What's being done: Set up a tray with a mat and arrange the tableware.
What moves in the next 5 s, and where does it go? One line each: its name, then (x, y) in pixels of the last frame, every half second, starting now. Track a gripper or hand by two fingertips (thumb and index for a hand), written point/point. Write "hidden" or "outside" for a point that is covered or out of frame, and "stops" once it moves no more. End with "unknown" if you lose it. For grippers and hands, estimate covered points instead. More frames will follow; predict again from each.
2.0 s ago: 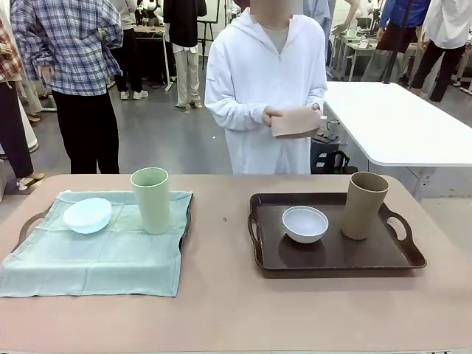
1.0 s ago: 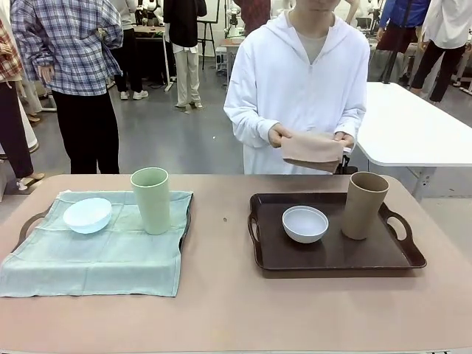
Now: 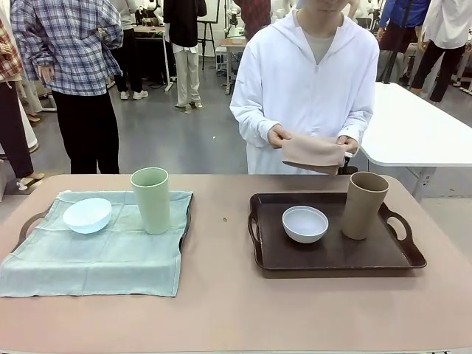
beige cloth mat: (313, 153) (310, 156) (309, 151) (306, 148) (296, 149) (291, 150) (291, 150) (295, 149) (304, 149) (300, 139) (296, 130)
hand on the left: (291, 137)/(286, 142) (289, 139)/(285, 144) (278, 144)/(275, 152) (273, 143)/(270, 154) (290, 118)/(287, 131) (293, 116)/(287, 128) (285, 119)/(285, 129) (273, 118)/(272, 127) (257, 118)/(254, 126) (240, 114)/(238, 122) (252, 89)/(250, 95)
hand on the right: (338, 142)/(341, 147) (337, 145)/(340, 150) (328, 128)/(331, 134) (317, 115)/(320, 121) (304, 116)/(305, 123) (298, 118)/(300, 124) (294, 117)/(298, 124) (314, 120)/(319, 125) (343, 124)/(349, 130) (360, 124)/(365, 129) (347, 136)/(352, 142)
robot's left gripper: outside outside outside outside outside (53, 141)/(20, 163) (110, 156)/(74, 172) (154, 161)/(120, 172) (157, 163)/(122, 173) (196, 169)/(162, 174) (246, 168)/(214, 167)
robot's right gripper: outside outside outside outside outside outside outside outside outside outside (445, 170)/outside

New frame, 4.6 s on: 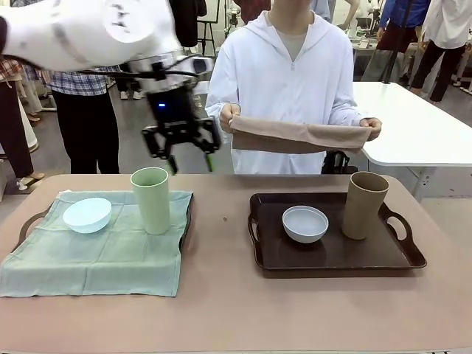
beige cloth mat: (299, 136) (296, 128) (293, 120) (293, 118) (296, 117) (295, 120) (295, 126) (296, 132) (294, 143) (294, 142) (296, 138)
hand on the left: (237, 114)/(235, 121) (256, 82)/(254, 88) (275, 51)/(273, 55) (295, 48)/(292, 53) (308, 52)/(305, 58) (303, 65)/(300, 72) (302, 78)/(295, 78) (300, 84)/(298, 90) (298, 101)/(295, 108) (296, 101)/(293, 108) (295, 95)/(293, 102)
hand on the right: (363, 124)/(368, 129) (343, 139)/(348, 145) (324, 155)/(327, 161) (317, 125)/(321, 132) (313, 78)/(302, 86) (310, 74)/(302, 79) (310, 80)/(305, 87) (305, 85)/(306, 91) (305, 100)/(305, 104) (304, 99)/(305, 105) (305, 94)/(306, 101)
robot's left gripper: (213, 170)/(178, 173) (252, 169)/(220, 167) (262, 172)/(231, 170) (275, 180)/(243, 178) (285, 184)/(253, 184) (290, 184)/(260, 186) (292, 185)/(262, 187) (290, 186)/(261, 190) (299, 201)/(268, 202) (294, 212)/(265, 213) (298, 220)/(270, 220)
robot's right gripper: outside (442, 170)/(471, 182) (441, 171)/(471, 184) (425, 160)/(447, 177) (413, 173)/(428, 192) (386, 185)/(403, 203) (384, 185)/(400, 204) (377, 191)/(392, 209) (366, 196)/(377, 213) (352, 202)/(364, 220) (349, 206)/(362, 224)

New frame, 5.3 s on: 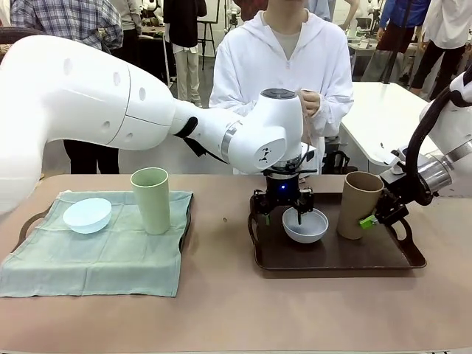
small grey-white bowl: (305, 224) (305, 224) (305, 223) (307, 198) (308, 162) (309, 148) stops
tall brown cup: (358, 204) (358, 205) (360, 205) (381, 183) (408, 149) (419, 136) stops
beige cloth mat: (297, 137) (298, 139) (295, 139) (302, 134) (305, 105) (307, 110) (312, 159) (321, 200) (329, 226) (336, 246) (336, 244)
hand on the left: (298, 94)/(295, 101) (300, 95)/(296, 103) (296, 97)/(294, 104) (269, 107)/(267, 114) (238, 71)/(235, 76) (236, 68)/(237, 73) (251, 130)/(253, 137) (252, 176)/(254, 186) (248, 191)/(248, 203) (247, 199)/(245, 209) (247, 185)/(246, 191)
hand on the right: (302, 92)/(304, 99) (306, 96)/(310, 102) (305, 97)/(305, 102) (331, 108)/(336, 114) (359, 58)/(357, 62) (378, 58)/(373, 64) (386, 131)/(385, 139) (388, 178)/(392, 186) (389, 192)/(394, 200) (383, 198)/(391, 205) (367, 179)/(373, 187)
robot's left gripper: (294, 224)/(276, 224) (291, 225)/(278, 225) (285, 224)/(283, 224) (285, 200)/(283, 200) (283, 151)/(281, 151) stops
robot's right gripper: (347, 212)/(355, 224) (347, 209)/(358, 225) (350, 217)/(352, 219) (365, 189)/(384, 204) (396, 147)/(420, 163) stops

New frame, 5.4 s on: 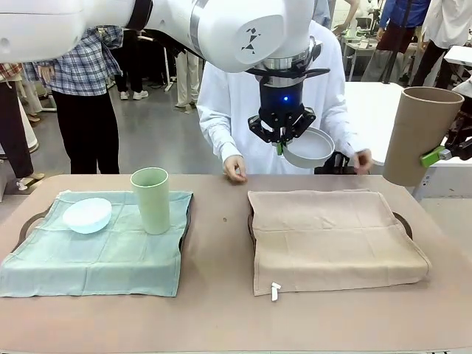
small grey-white bowl: (308, 148) (305, 166) (302, 184) (305, 196) (305, 198) (308, 211) (306, 219) (303, 222) stops
tall brown cup: (420, 136) (408, 156) (396, 176) (379, 193) (380, 194) (372, 204) (368, 209) stops
robot's left gripper: (283, 152)/(281, 152) (282, 153)/(280, 154) (280, 188)/(278, 188) (285, 202)/(283, 203) (285, 203)/(283, 203) (287, 216)/(285, 216) (288, 221)/(284, 221) (300, 222)/(267, 223) (300, 221)/(270, 222) (302, 211)/(268, 212) (291, 181)/(254, 181)
robot's right gripper: (396, 146)/(420, 162) (396, 147)/(420, 163) (378, 181)/(397, 199) (363, 197)/(379, 214) (364, 199)/(380, 217) (357, 209)/(373, 226) (354, 212)/(369, 230) (355, 215)/(372, 233) (364, 216)/(380, 234) (393, 209)/(404, 224) (401, 196)/(397, 203)

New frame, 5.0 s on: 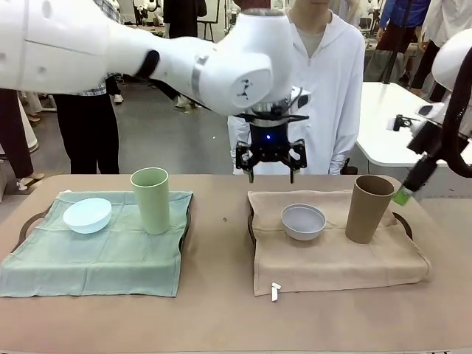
robot's left gripper: (291, 181)/(254, 181) (272, 157)/(232, 157) (269, 157)/(229, 156) (271, 156)/(231, 156) (271, 156)/(231, 156) (240, 166)/(201, 169) (131, 181)/(92, 182) (104, 175)/(63, 176) (57, 164)/(17, 175) (2, 132)/outside outside
robot's right gripper: (401, 196)/(397, 203) (399, 156)/(378, 166) (401, 151)/(377, 162) (401, 151)/(378, 162) (401, 151)/(378, 162) (431, 154)/(403, 161) (459, 166)/(429, 169) (466, 171)/(434, 172) outside/(464, 176) outside outside

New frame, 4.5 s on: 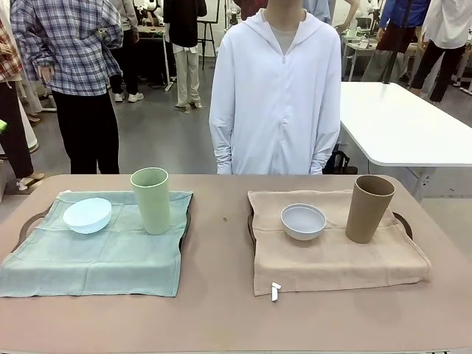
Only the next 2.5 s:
robot's left gripper: (2, 132)/outside outside outside outside stops

